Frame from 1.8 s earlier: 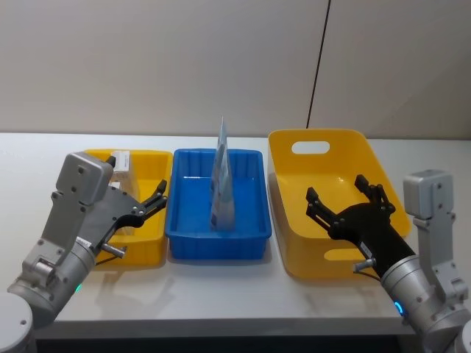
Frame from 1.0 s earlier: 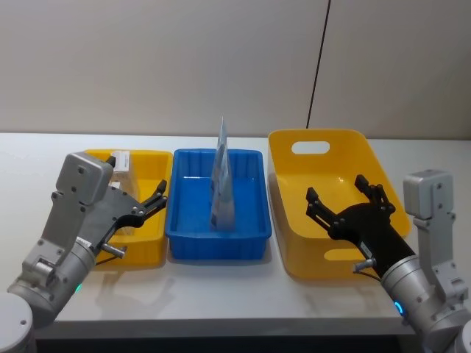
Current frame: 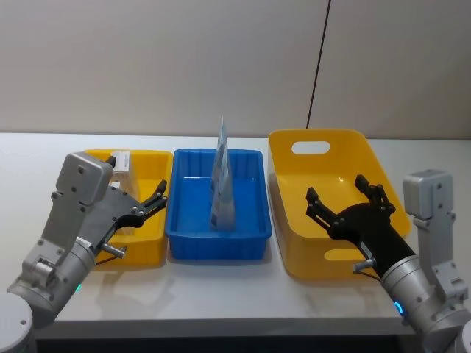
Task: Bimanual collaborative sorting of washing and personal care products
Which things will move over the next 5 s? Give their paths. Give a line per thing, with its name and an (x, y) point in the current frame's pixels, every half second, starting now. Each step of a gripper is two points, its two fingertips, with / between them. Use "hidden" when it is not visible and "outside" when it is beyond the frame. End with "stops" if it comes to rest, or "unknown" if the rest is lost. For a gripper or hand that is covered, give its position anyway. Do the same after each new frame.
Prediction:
robot's left gripper: (114, 160)/(162, 183) (114, 160)/(161, 182) (107, 166)/(154, 184) (97, 179)/(143, 192) (88, 187)/(134, 199) (83, 194)/(128, 205) (80, 195)/(125, 204) (83, 198)/(126, 205) (90, 199)/(124, 204) (99, 200)/(116, 203) (99, 196)/(115, 199)

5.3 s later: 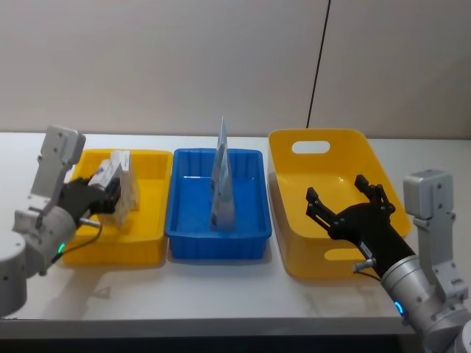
white marbled soap box: (110, 192) (122, 161) (147, 156) (175, 162) (203, 187) (221, 214) (233, 240) (235, 245) stops
robot's left gripper: (99, 178)/(115, 182) (112, 143)/(127, 151) (138, 132)/(152, 143) (168, 140)/(179, 153) (200, 162)/(208, 178) (227, 198)/(230, 217) (235, 216)/(237, 235) (237, 220)/(238, 239) stops
robot's right gripper: (311, 190)/(358, 176) (311, 190)/(358, 176) (311, 190)/(358, 176) (311, 190)/(358, 176) (311, 190)/(358, 176) (311, 190)/(358, 176) (311, 190)/(358, 176) (311, 190)/(358, 176) (306, 192)/(353, 177) (300, 202)/(342, 178) (301, 226)/(335, 190)

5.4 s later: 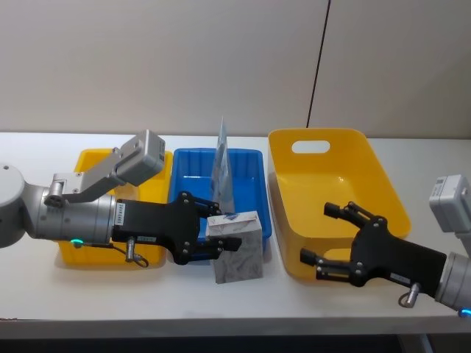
white marbled soap box: (235, 247) (235, 247) (235, 247) (235, 247) (235, 247) (235, 247) (235, 249) (237, 248) (243, 242) (261, 225) (291, 201)
robot's left gripper: (237, 222)/(239, 241) (237, 222)/(239, 241) (237, 222)/(239, 241) (237, 222)/(239, 241) (237, 222)/(239, 241) (237, 222)/(239, 241) (237, 222)/(239, 242) (238, 213)/(241, 250) (235, 203)/(239, 255) (224, 196)/(231, 248) (202, 180)/(217, 228)
robot's right gripper: (301, 253)/(325, 207) (291, 269)/(306, 218) (277, 258)/(290, 210) (257, 263)/(268, 214) (239, 275)/(249, 225) (231, 276)/(238, 236) (231, 266)/(235, 247) (231, 267)/(234, 251) (237, 260)/(241, 244) (256, 237)/(263, 223) (286, 212)/(295, 200)

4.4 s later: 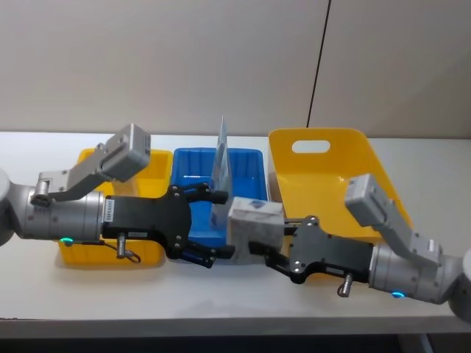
white marbled soap box: (255, 230) (285, 206) (310, 183) (328, 162) (344, 146) (344, 161) (328, 212) (302, 215) stops
robot's left gripper: (228, 198)/(234, 250) (207, 183)/(220, 232) (183, 167)/(205, 210) (173, 162)/(198, 202) (170, 161)/(196, 200) stops
robot's right gripper: (251, 242)/(257, 228) (279, 217)/(288, 204) (308, 190)/(319, 180) (326, 164)/(339, 158) (336, 157)/(351, 153) (339, 160)/(354, 157) (332, 162)/(362, 156) (324, 164)/(370, 155) (296, 170)/(342, 159) (254, 183)/(299, 170) (231, 185)/(275, 171)

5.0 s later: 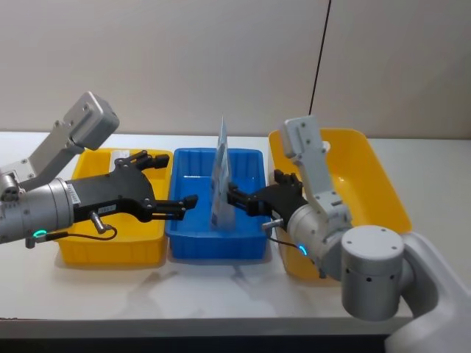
pale blue facial cleanser tube: (223, 193) (223, 193) (223, 193) (223, 193) (223, 193) (222, 192) (228, 176) (243, 143) (271, 108) (293, 112) (316, 116)
robot's right gripper: (231, 185)/(275, 171) (215, 186)/(258, 171) (210, 186)/(252, 170) (205, 183)/(245, 168) (211, 179)/(234, 170) (220, 176)/(226, 174) (227, 167)/(230, 166) (244, 115)/(248, 114) (289, 67)/(293, 65) (326, 62)/(330, 61) (334, 84)/(338, 83)

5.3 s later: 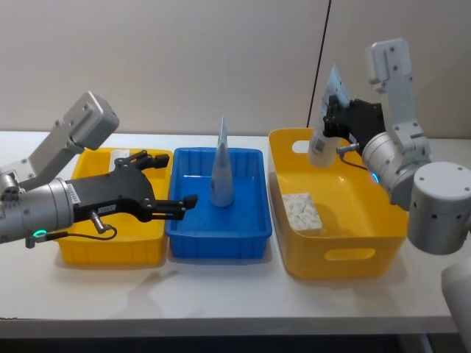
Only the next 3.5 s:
pale blue facial cleanser tube: (329, 118) (333, 185) (321, 186) stops
robot's right gripper: (334, 97)/(338, 96) (324, 108)/(347, 102) (314, 114)/(357, 102) (311, 117)/(357, 103) (305, 135)/(349, 119) (302, 174)/(342, 151) (303, 206)/(339, 177) (303, 216)/(338, 186)

